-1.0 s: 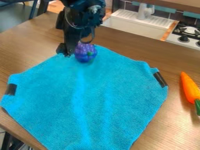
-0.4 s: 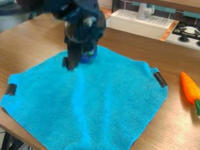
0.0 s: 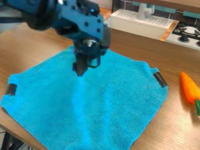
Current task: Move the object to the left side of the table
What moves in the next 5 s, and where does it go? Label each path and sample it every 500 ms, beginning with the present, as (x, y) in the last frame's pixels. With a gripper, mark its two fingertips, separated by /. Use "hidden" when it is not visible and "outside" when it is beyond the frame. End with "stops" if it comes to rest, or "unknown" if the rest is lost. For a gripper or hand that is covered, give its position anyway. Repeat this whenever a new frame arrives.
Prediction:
purple toy grapes: hidden (85, 53) (85, 53) (85, 53) (85, 52) (84, 50) (75, 44) (56, 42) (38, 41) (28, 43) (17, 46)
black robot gripper: (74, 68)/(75, 46) (87, 62)/(88, 41) (90, 59)/(91, 39) (89, 59)/(89, 41) (88, 56)/(88, 46) (86, 52)/(87, 47) (77, 46)/(78, 40) (60, 44)/(61, 38) (42, 42)/(43, 35) (31, 44)/(32, 37) (21, 46)/(22, 39)

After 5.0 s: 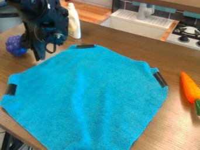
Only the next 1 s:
black robot gripper: (21, 46)/(22, 39) (24, 49)/(20, 35) (35, 52)/(27, 31)

